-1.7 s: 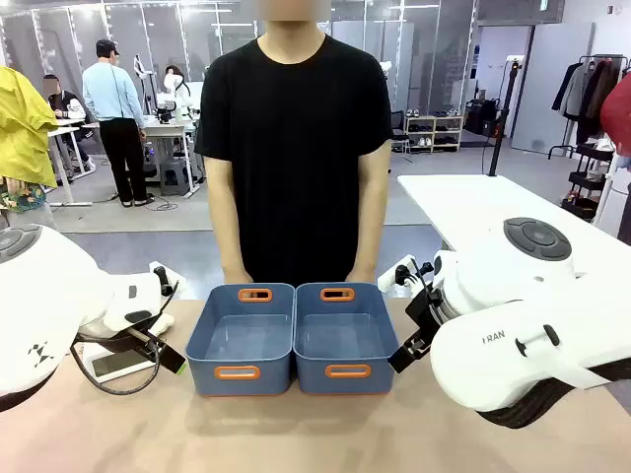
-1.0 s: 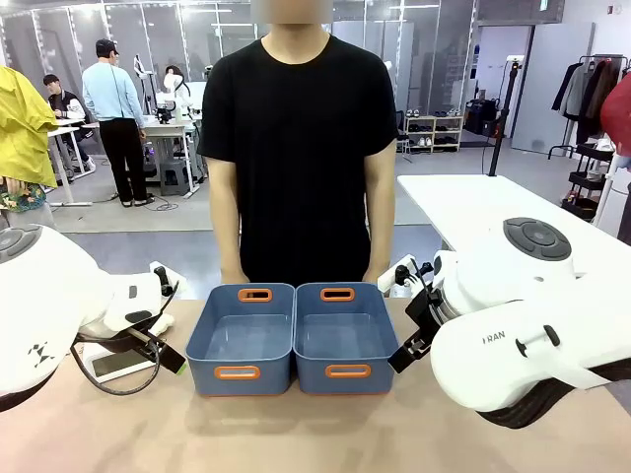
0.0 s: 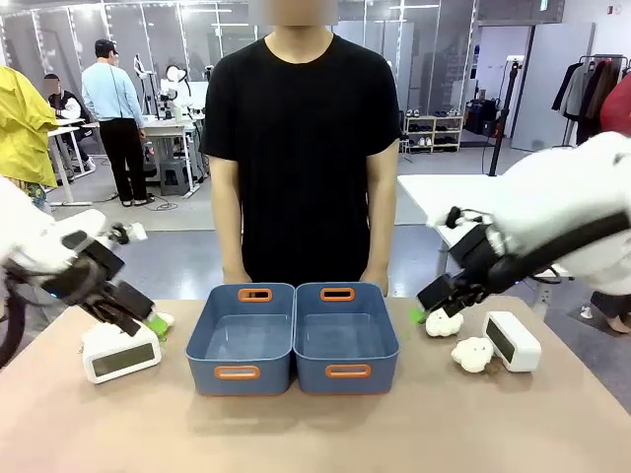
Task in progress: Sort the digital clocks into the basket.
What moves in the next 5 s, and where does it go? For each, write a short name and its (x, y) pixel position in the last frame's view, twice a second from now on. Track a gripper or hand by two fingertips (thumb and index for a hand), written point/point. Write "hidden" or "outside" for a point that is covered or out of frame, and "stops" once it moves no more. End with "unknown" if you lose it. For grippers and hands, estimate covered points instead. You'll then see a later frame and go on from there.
white cloud plush toy: (444, 322) (444, 322) (444, 322) (444, 322) (444, 322) (441, 321) (432, 281) (389, 288) (335, 342) stops
hand on the left: (248, 301)/(241, 313) (250, 300)/(242, 313) (253, 299)/(245, 312) (255, 299)/(247, 311) (258, 298)/(250, 311) (262, 296)/(255, 310) (274, 296)/(266, 310) (279, 296)/(271, 310) (262, 297)/(255, 311) (239, 305)/(232, 318) (242, 309)/(235, 322)
hand on the right: (361, 297)/(369, 310) (362, 296)/(370, 310) (364, 295)/(371, 309) (377, 286)/(383, 299) (417, 277)/(426, 289) (423, 314)/(443, 322) (417, 273)/(431, 296) (377, 275)/(384, 304) (318, 319)/(326, 339) (379, 256)/(398, 270) (378, 254)/(386, 266)
robot's left gripper: (164, 333)/(140, 332) (82, 271)/(88, 302) outside outside outside outside outside outside (51, 274)/(26, 269) (79, 331)/(64, 307) (104, 362)/(96, 335)
robot's right gripper: (445, 315)/(413, 319) (474, 290)/(467, 262) (614, 321)/(623, 281) outside outside stops

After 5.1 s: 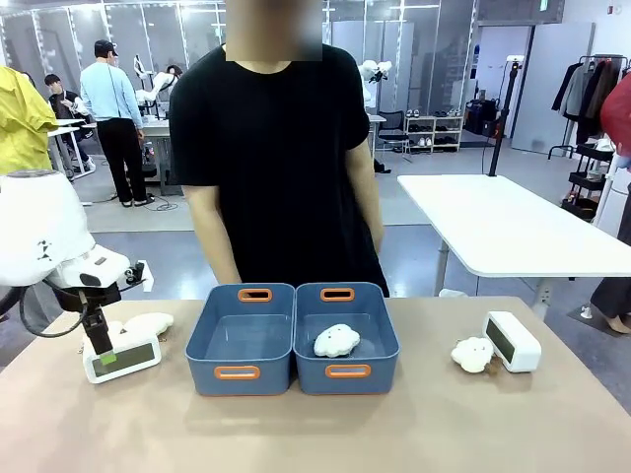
white digital clock: (121, 357) (121, 357) (121, 357) (122, 357) (123, 357) (124, 358) (124, 358) (124, 358) (122, 351) (144, 333) (180, 322)
white cloud plush toy: (149, 325) (149, 325) (149, 325) (149, 325) (151, 325) (152, 325) (226, 331) (320, 338) (360, 348) (362, 353) (362, 354)
hand on the left: (244, 309)/(237, 322) (253, 302)/(245, 315) (262, 295)/(253, 308) (249, 297)/(238, 309) (221, 306)/(207, 314) (193, 315)/(176, 320) (249, 318)/(231, 328) (325, 321)/(308, 336) (361, 326)/(342, 337) (319, 290)/(308, 299) outside
hand on the right: (370, 259)/(374, 271) (375, 276)/(380, 288) (380, 293)/(387, 305) (385, 299)/(392, 311) (389, 297)/(395, 310) (393, 296)/(399, 309) (392, 295)/(398, 308) (390, 295)/(397, 307) (391, 294)/(397, 306) (379, 291)/(385, 304) (369, 289)/(376, 303)
robot's left gripper: (108, 361)/(101, 334) (123, 360)/(117, 333) (122, 361)/(121, 353) (118, 360)/(118, 358) (120, 362)/(118, 349) (121, 366)/(119, 353) (121, 366)/(119, 352) (121, 366)/(119, 352) (122, 364)/(119, 351) (131, 338)/(120, 330) (205, 321)/(183, 320)

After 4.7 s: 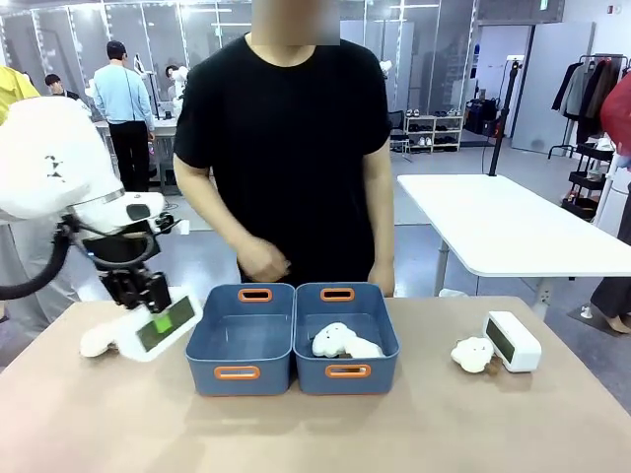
white digital clock: (159, 324) (194, 321) (230, 317) (233, 324) (235, 330) stops
white cloud plush toy: (473, 355) (473, 355) (473, 355) (473, 355) (473, 355) (473, 355) (473, 355) (473, 355) (473, 355) (460, 346) (428, 326)
hand on the left: (289, 264)/(284, 275) outside outside outside (252, 291)/(246, 305) (252, 292)/(246, 306) (254, 293)/(248, 307) (256, 294)/(249, 307) (259, 294)/(251, 308) (262, 295)/(254, 309) (266, 295)/(258, 309)
hand on the right: (371, 290)/(378, 304) (367, 289)/(375, 303) (364, 289)/(372, 303) (366, 292)/(374, 305) (369, 295)/(376, 308) (374, 298)/(380, 311) (388, 304)/(397, 318) (408, 314)/(420, 329) (428, 324)/(444, 340) (431, 326)/(449, 343) (409, 317)/(425, 332)
robot's left gripper: (162, 330)/(145, 325) (226, 313)/(203, 315) (242, 317)/(220, 319) (245, 328)/(224, 330) (256, 324)/(220, 327) (254, 319)/(215, 320) (238, 298)/(198, 304) (229, 290)/(190, 299) (229, 290)/(190, 299) (222, 280)/(185, 294) (175, 233)/(151, 270)

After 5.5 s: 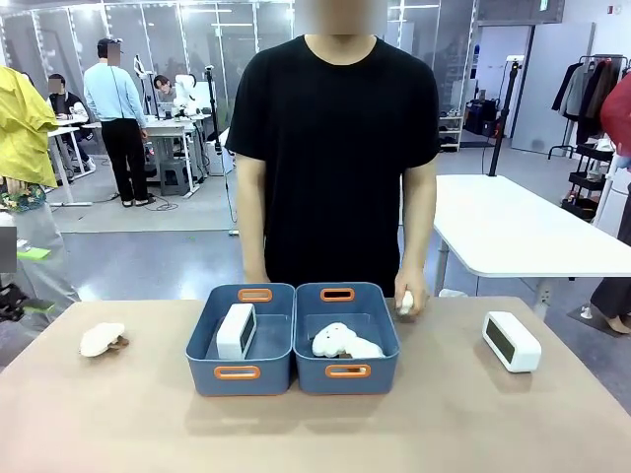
white digital clock: (512, 341) (512, 341) (512, 341) (512, 341) (512, 341) (512, 341) (512, 341) (512, 341) (510, 342) (512, 326) (462, 310)
white cloud plush toy: (407, 302) (370, 290) (339, 327) (338, 333) stops
white cloud plush toy: (103, 339) (103, 339) (103, 339) (103, 339) (103, 339) (103, 339) (103, 339) (103, 339) (103, 339) (103, 339) (126, 337)
hand on the left: (269, 296)/(261, 309) (267, 295)/(259, 309) (258, 294)/(250, 308) (248, 300)/(240, 314) (242, 309)/(235, 322) (234, 308)/(227, 320) (221, 299)/(215, 309) (208, 290)/(203, 299) (144, 290)/(133, 290) (129, 329)/(76, 332) (139, 342)/(119, 355)
hand on the right: (398, 304)/(410, 314) (360, 284)/(364, 303) (324, 314)/(328, 340) (336, 292)/(338, 312) (370, 263)/(376, 275) (385, 284)/(393, 293) (384, 291)/(391, 301) (382, 297)/(389, 308) (383, 298)/(390, 311) (382, 293)/(388, 305) (386, 295)/(392, 305)
robot's left gripper: (54, 258)/(59, 303) outside/(8, 340) outside outside stops
robot's right gripper: outside outside/(619, 268) (602, 312)/(553, 292) (573, 314)/(526, 303) (577, 314)/(529, 303) (545, 317)/(501, 308) (529, 334)/(488, 326) (521, 350)/(492, 346) (507, 347)/(499, 346) (512, 330)/(491, 326) (452, 315)/(438, 314)

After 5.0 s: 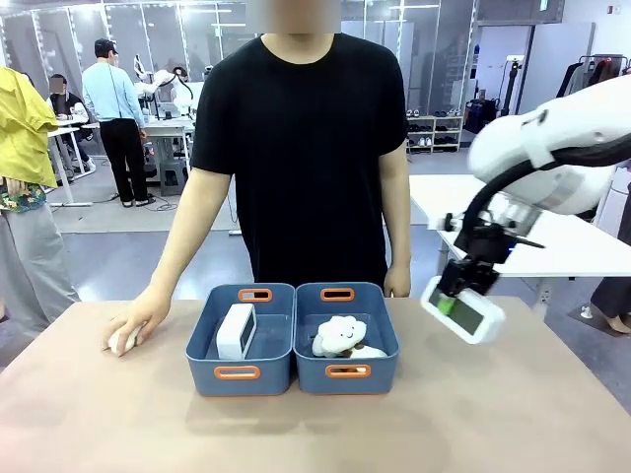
white digital clock: (462, 310) (418, 303) (477, 282) hidden (606, 310) (486, 305) (369, 296) (339, 297) (328, 301) (284, 310) (271, 301)
white cloud plush toy: (333, 343) (333, 343) (332, 343) (325, 340) stops
white cloud plush toy: (341, 334) (341, 334) (341, 334) (336, 337) (326, 347) stops
white cloud plush toy: (126, 337) (199, 284) (345, 296) (369, 325) (359, 330) stops
hand on the left: (139, 342)/(119, 355) (213, 273)/(203, 303) (356, 286)/(359, 317) (387, 324)/(378, 346) (365, 319)/(361, 335) (276, 296)/(270, 309) (201, 295)/(192, 299) (219, 303)/(210, 314) (232, 300)/(223, 313) (266, 292)/(258, 305) (275, 290)/(267, 304)
hand on the right: (386, 295)/(392, 305) (389, 295)/(395, 305) (390, 295)/(397, 305) (389, 294)/(395, 304) (381, 292)/(387, 301) (360, 291)/(366, 304) (347, 292)/(353, 305) (358, 294)/(365, 308) (364, 295)/(370, 309) (377, 297)/(384, 309) (386, 296)/(393, 308)
robot's right gripper: (452, 315)/(438, 314) (408, 306)/(400, 308) (487, 284)/(485, 282) outside (623, 322)/outside (495, 312)/(501, 313) (353, 305)/(351, 306) (336, 301)/(329, 304) (329, 304)/(322, 306) (280, 310)/(265, 312) (268, 303)/(252, 299)

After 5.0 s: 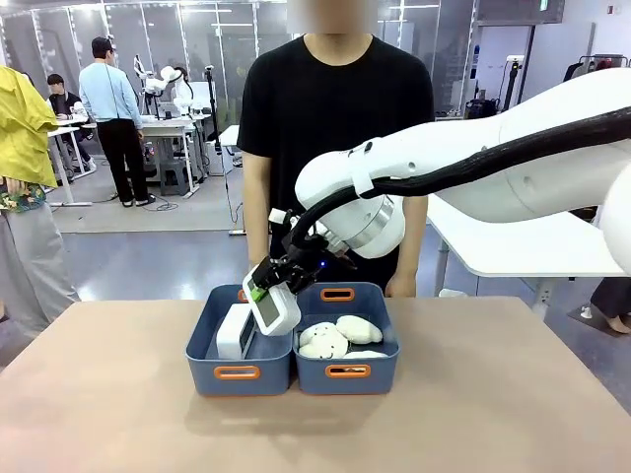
white digital clock: (271, 301) (261, 315) (262, 336) (263, 344) stops
hand on the left: (275, 290)/(267, 304) (267, 290)/(259, 304) (248, 295)/(240, 309) (243, 298)/(235, 311) (240, 298)/(232, 311) (241, 298)/(233, 311) (245, 298)/(237, 311) stops
hand on the right: (386, 296)/(393, 308) (375, 297)/(382, 309) (359, 297)/(366, 309) (361, 297)/(368, 310) (357, 297)/(364, 310) (356, 298)/(363, 310) (357, 298)/(364, 310) (360, 298)/(367, 310) stops
robot's right gripper: (268, 303)/(252, 299) (259, 318)/(242, 313) (262, 318)/(234, 309) (261, 315)/(232, 306) (261, 317)/(232, 308) (261, 316)/(232, 307) (275, 305)/(246, 289) (352, 289)/(341, 254) (465, 313)/(471, 272) (581, 313)/(606, 266) (599, 318)/(626, 270)

